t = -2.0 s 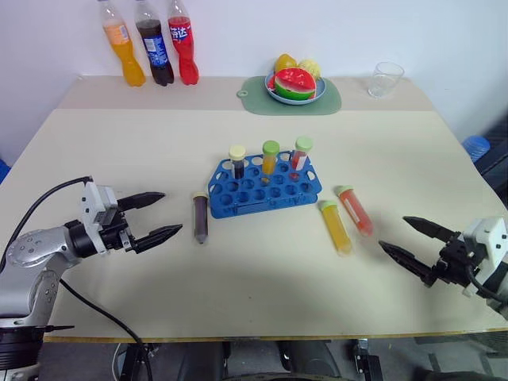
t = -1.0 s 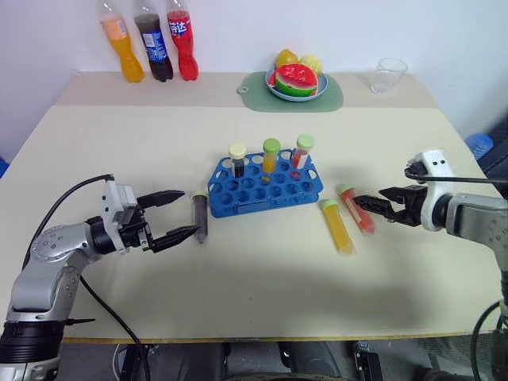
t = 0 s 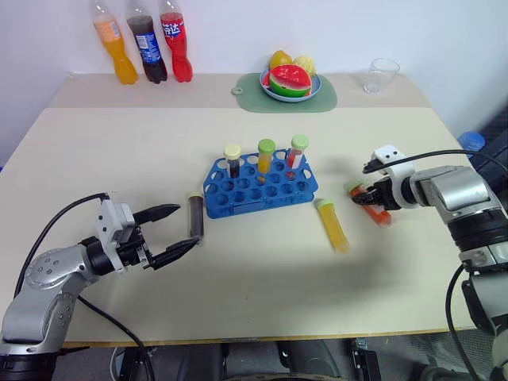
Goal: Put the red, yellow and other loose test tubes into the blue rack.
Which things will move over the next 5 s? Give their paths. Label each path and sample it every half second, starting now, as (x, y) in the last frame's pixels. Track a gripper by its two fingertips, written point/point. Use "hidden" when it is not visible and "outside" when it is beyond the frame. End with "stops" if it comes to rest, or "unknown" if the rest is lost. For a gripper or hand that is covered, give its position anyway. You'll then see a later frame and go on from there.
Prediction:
red test tube with green cap: (369, 203) (355, 198) (318, 157) (316, 156) (298, 156) (299, 164) (304, 164) (303, 168) (306, 176) stops
left gripper: (181, 206)/(200, 238) (180, 201)/(198, 234) (184, 193)/(202, 227) (184, 189)/(201, 221) (181, 190)/(199, 221) (175, 190)/(194, 221) (178, 191)/(195, 223) (183, 195)/(197, 230) (188, 197)/(201, 234) (195, 199)/(210, 234) (198, 203)/(212, 237)
right gripper: (351, 199)/(365, 190) (334, 196)/(348, 183) (302, 147)/(324, 137) (302, 145)/(322, 137) (287, 143)/(308, 140) (287, 149)/(309, 146) (294, 151)/(314, 147) (293, 155)/(314, 152) (292, 169)/(317, 155) (321, 194)/(347, 175) (322, 211)/(347, 202)

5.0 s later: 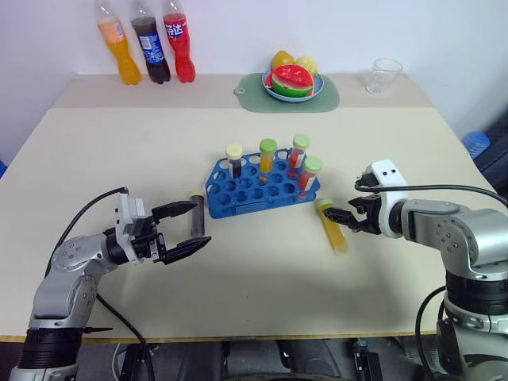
yellow test tube with green cap: (333, 226) (331, 226) (317, 230) (269, 164) (264, 169) (267, 167) (269, 174) (271, 180) (279, 184) (277, 184) (283, 184)
left gripper: (198, 203)/(212, 237) (198, 206)/(214, 240) (198, 205)/(214, 238) (198, 197)/(214, 229) (190, 197)/(208, 228) (190, 197)/(206, 229) (189, 197)/(206, 230) (188, 197)/(205, 230) (170, 179)/(198, 194) (194, 176)/(205, 182) (205, 184)/(212, 191)
right gripper: (322, 211)/(347, 202) (315, 217)/(334, 210) (298, 227)/(310, 213) (253, 154)/(274, 143) (249, 159)/(268, 151) (253, 156)/(272, 149) (254, 166)/(277, 156) (255, 176)/(282, 162) (272, 209)/(290, 178) (303, 224)/(314, 187) (309, 229)/(318, 191)

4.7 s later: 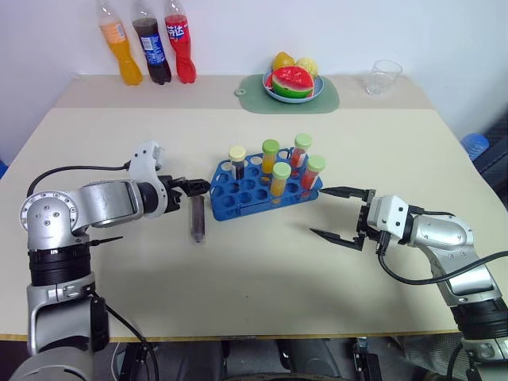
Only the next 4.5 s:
red test tube with green cap: (310, 175) (319, 177) (323, 178) (322, 178) stops
yellow test tube with green cap: (279, 183) (286, 184) stops
dark test tube with cream cap: (198, 217) (203, 215) (211, 209) (225, 196) (239, 184) (257, 182) (261, 187) (258, 189) (257, 194) (255, 194)
blue test tube rack: (265, 186) (273, 186) (277, 186) (277, 186) (276, 186) (275, 186) stops
left gripper: (204, 182)/(211, 187) (205, 186)/(212, 194) (212, 185)/(219, 195) (226, 174)/(236, 185) (240, 164)/(253, 176) (257, 165)/(270, 180) (260, 170)/(272, 185) (257, 170)/(270, 189) (241, 174)/(257, 196) (196, 184)/(217, 205)
right gripper: (310, 229)/(318, 190) (308, 229)/(317, 191) (311, 230)/(321, 193) (319, 233)/(331, 196) (328, 235)/(341, 199) (348, 240)/(364, 204) (363, 246)/(380, 209) (362, 248)/(382, 214) (357, 242)/(379, 210) (353, 237)/(377, 210)

